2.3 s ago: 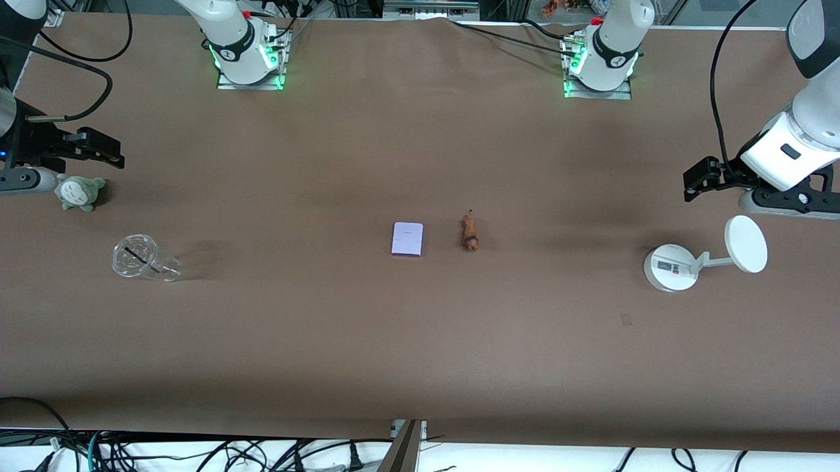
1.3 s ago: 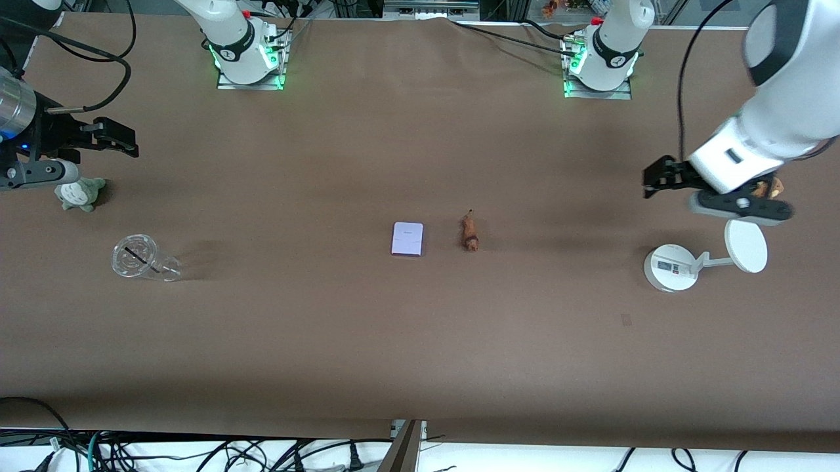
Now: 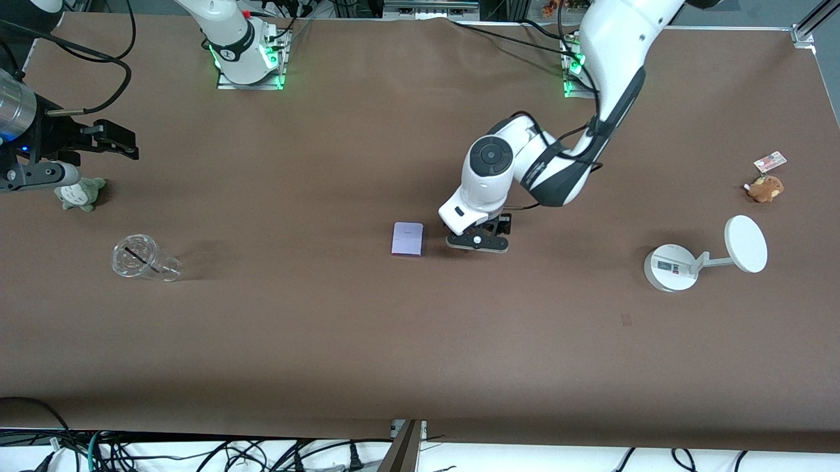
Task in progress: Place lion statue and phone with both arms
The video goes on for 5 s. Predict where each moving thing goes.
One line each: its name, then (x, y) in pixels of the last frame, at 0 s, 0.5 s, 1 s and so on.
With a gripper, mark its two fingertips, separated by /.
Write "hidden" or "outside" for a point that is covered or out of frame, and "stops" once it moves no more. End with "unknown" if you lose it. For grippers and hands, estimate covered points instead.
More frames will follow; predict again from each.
robot's left gripper: (458, 229)/(493, 233) (455, 236)/(486, 240) (463, 239)/(476, 241) (495, 245)/(510, 245) (583, 268)/(599, 269) (611, 276)/(625, 278) (608, 275)/(626, 277) (623, 274)/(662, 278) (653, 246)/(702, 251) (672, 199)/(729, 203) (687, 188)/(741, 187)
robot's right gripper: (81, 160)/(134, 155) (82, 161)/(135, 155) (85, 161)/(138, 155) (84, 161)/(138, 155) (86, 162)/(139, 156) (125, 186)/(174, 177) (207, 208)/(254, 201) (288, 225)/(330, 222) (343, 235)/(381, 233) (381, 240)/(416, 237) (387, 243)/(421, 239)

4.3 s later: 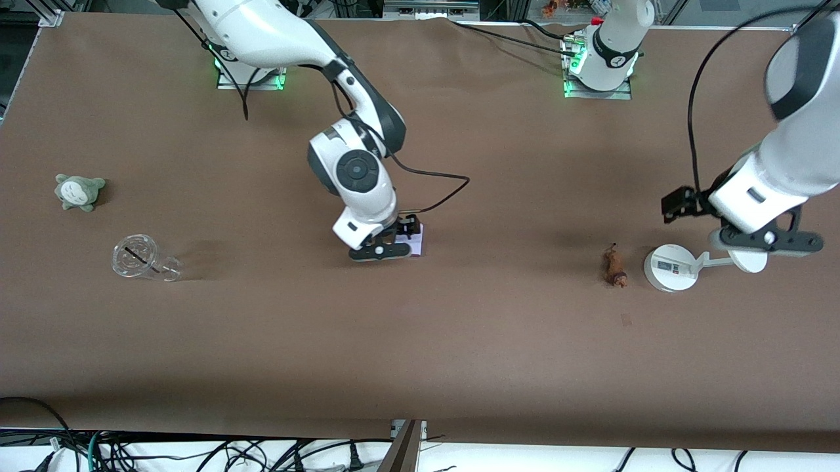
lavender folded phone: (407, 239) (407, 239) (407, 239) (406, 239) (334, 243) (255, 256) (232, 266) (224, 271) stops
robot's left gripper: (668, 217)/(721, 222) (690, 199)/(747, 199) (681, 186)/(735, 186) (681, 186)/(736, 186) (677, 183)/(731, 183) (676, 182)/(731, 183) (672, 178)/(726, 180) (669, 176)/(724, 178) (670, 178)/(725, 180) (670, 177)/(725, 179) (657, 175)/(712, 178)
robot's right gripper: (371, 239)/(407, 236) (383, 242)/(416, 239) (393, 242)/(426, 240) (389, 245)/(418, 243) (311, 247)/(347, 244) (226, 258)/(262, 255) (214, 272)/(246, 267) (211, 278)/(241, 275) (200, 278)/(229, 276) (201, 278)/(233, 275) (188, 270)/(225, 265)

